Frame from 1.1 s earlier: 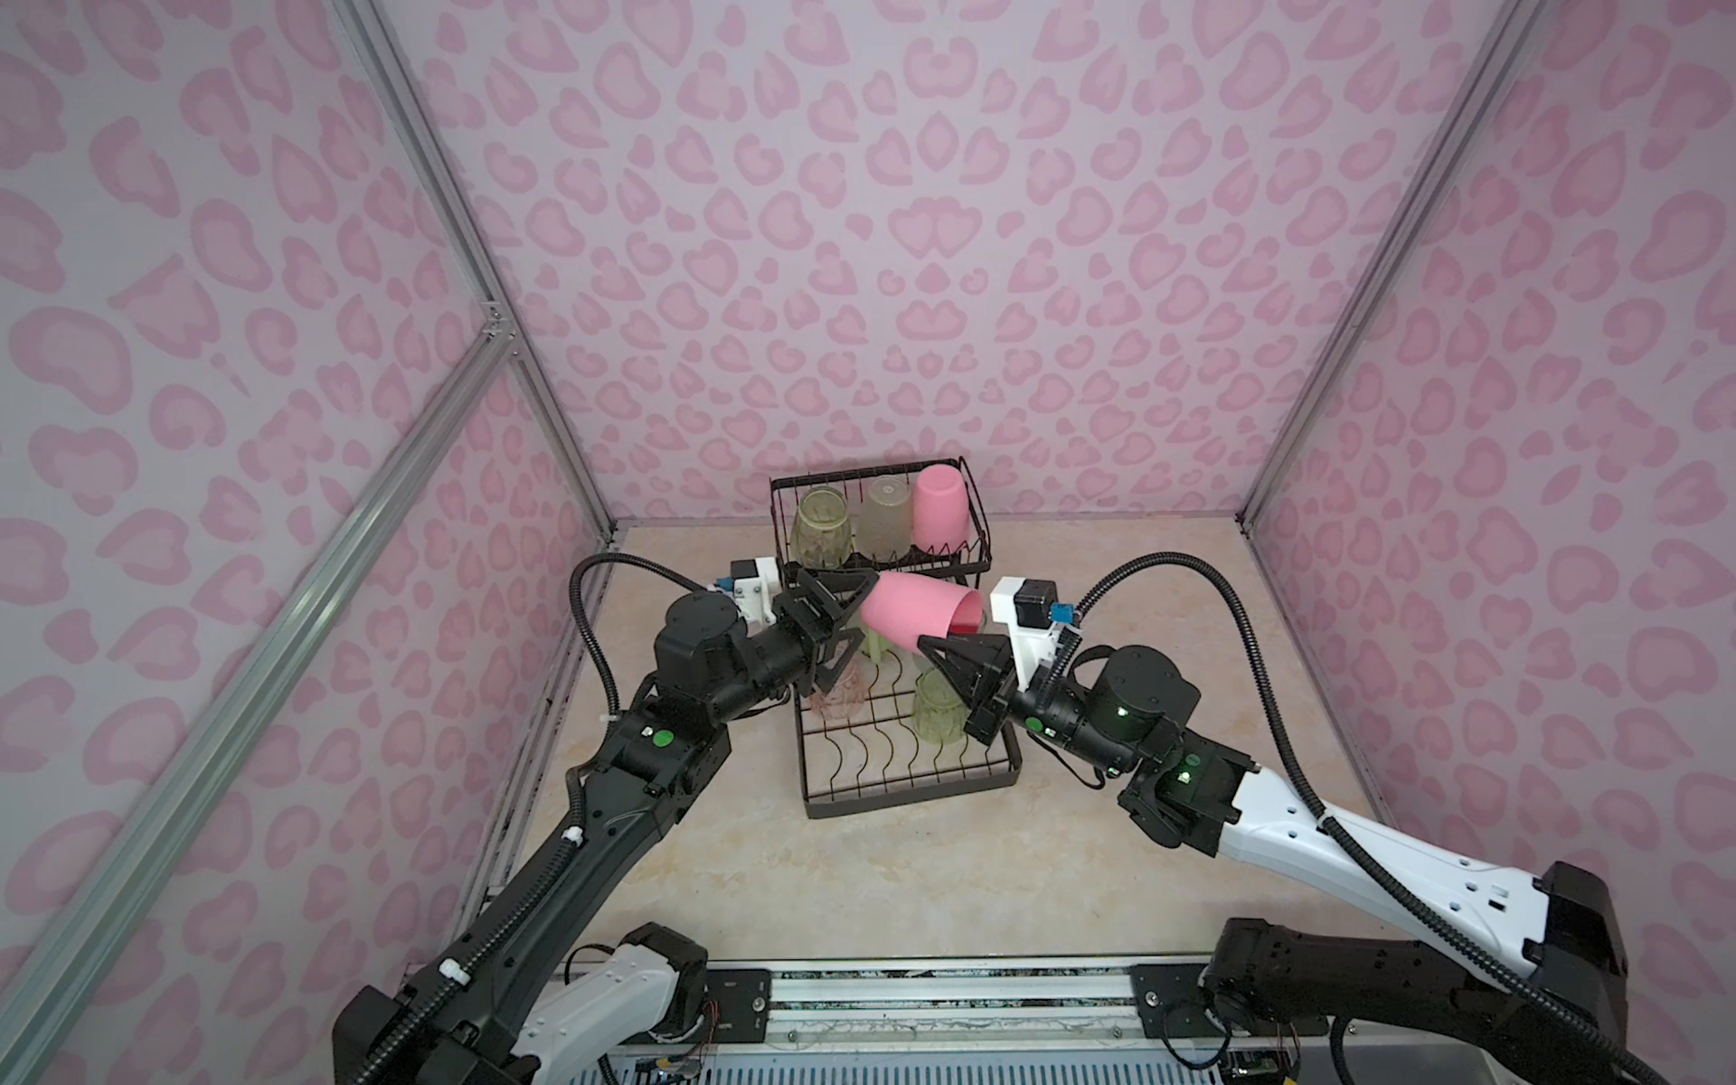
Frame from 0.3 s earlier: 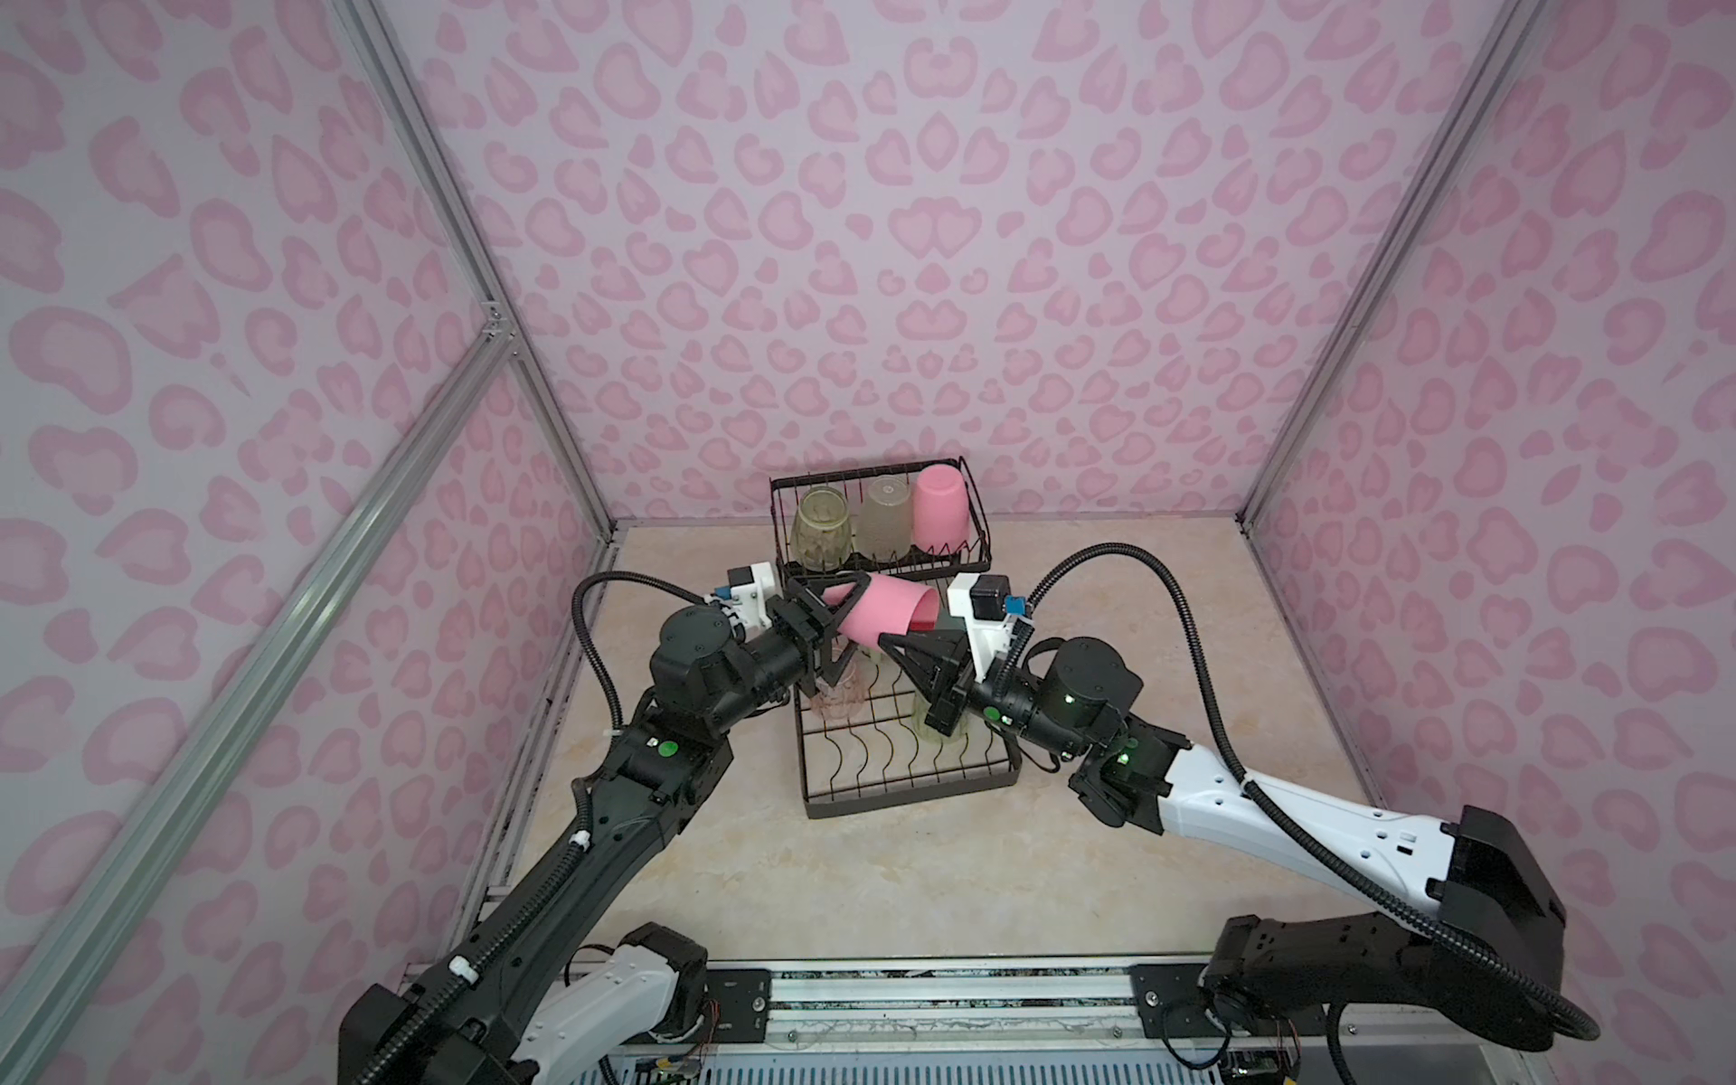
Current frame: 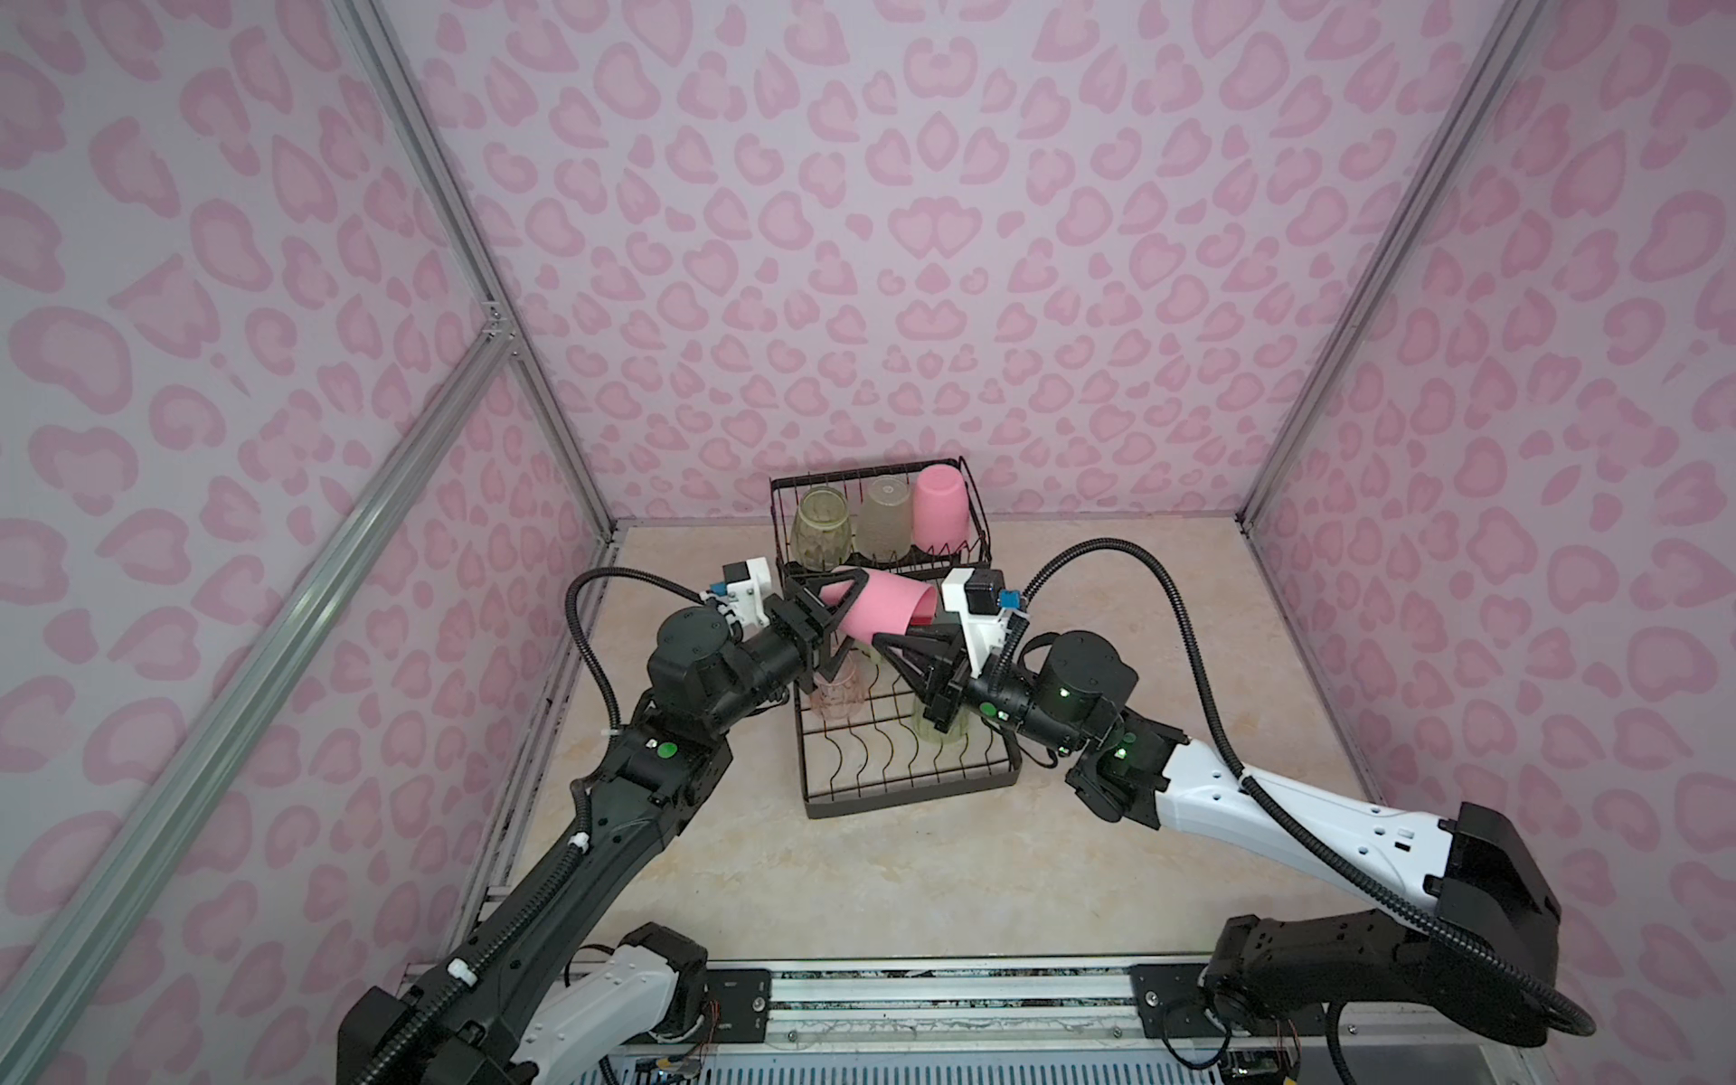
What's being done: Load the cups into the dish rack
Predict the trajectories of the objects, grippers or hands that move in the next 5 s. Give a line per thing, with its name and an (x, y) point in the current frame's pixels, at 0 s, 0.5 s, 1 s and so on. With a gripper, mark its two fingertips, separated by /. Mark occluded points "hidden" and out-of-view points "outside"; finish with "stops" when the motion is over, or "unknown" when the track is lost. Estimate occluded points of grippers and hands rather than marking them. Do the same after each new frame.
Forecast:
pink plastic cup: (882, 605) (873, 616) (860, 659) (862, 687) (865, 716) (863, 730) stops
robot's left gripper: (863, 616)/(866, 576) (849, 618)/(864, 586) (825, 649)/(860, 631) (851, 690)/(903, 697) (845, 709)/(898, 720) (835, 718)/(888, 727) (836, 714)/(888, 721) (836, 712)/(892, 718) (820, 701)/(891, 709) (793, 655)/(873, 665) (696, 574)/(779, 557)
robot's right gripper: (874, 639)/(879, 632) (879, 654)/(899, 632) (955, 621)/(982, 607) (982, 625)/(1010, 613) (996, 629)/(1023, 619) (1000, 643)/(1027, 632) (1015, 648)/(1043, 638) (1016, 647)/(1045, 638) (1015, 649)/(1050, 637) (1011, 617)/(1065, 601) (1051, 566)/(1116, 555)

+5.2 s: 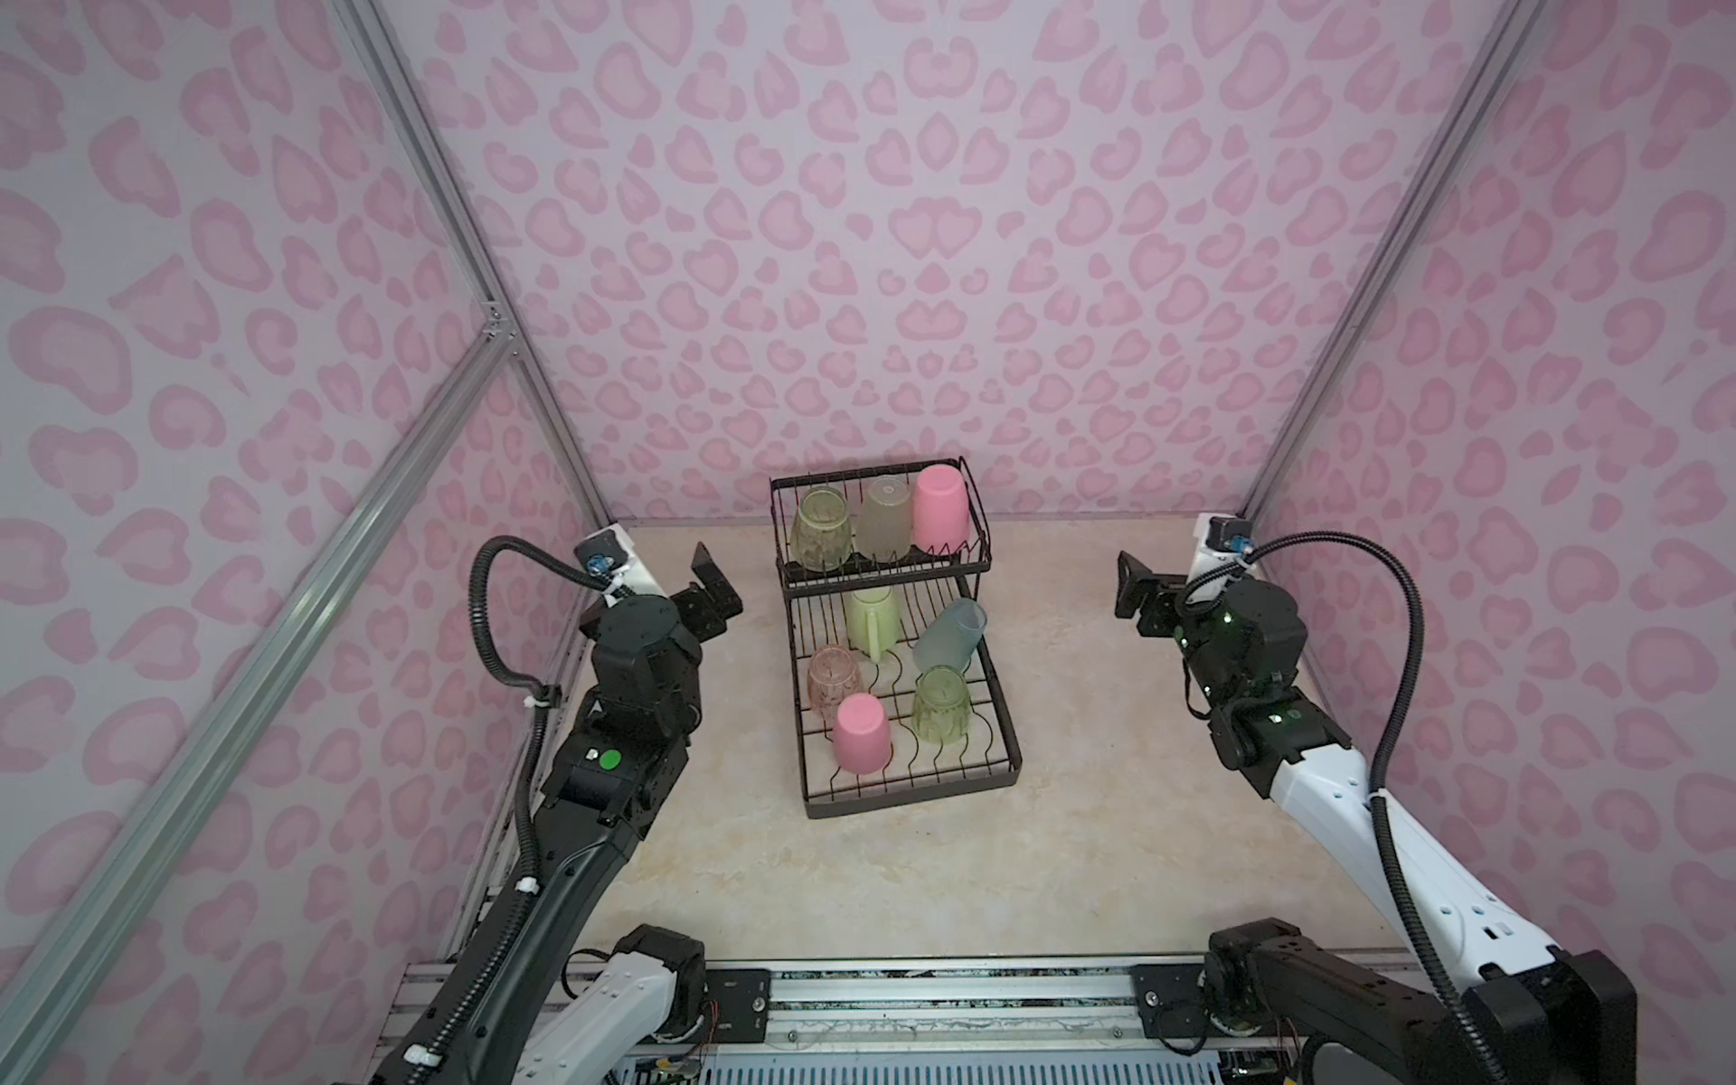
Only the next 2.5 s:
robot's left gripper: (624, 581)/(702, 547) (553, 703)/(609, 648) (566, 725)/(617, 671) (602, 704)/(661, 666) (649, 687)/(714, 671) (645, 676)/(712, 659)
robot's right gripper: (1123, 555)/(1195, 559) (1219, 636)/(1286, 665) (1202, 636)/(1268, 660) (1163, 643)/(1230, 656) (1141, 666)/(1211, 672) (1146, 658)/(1216, 666)

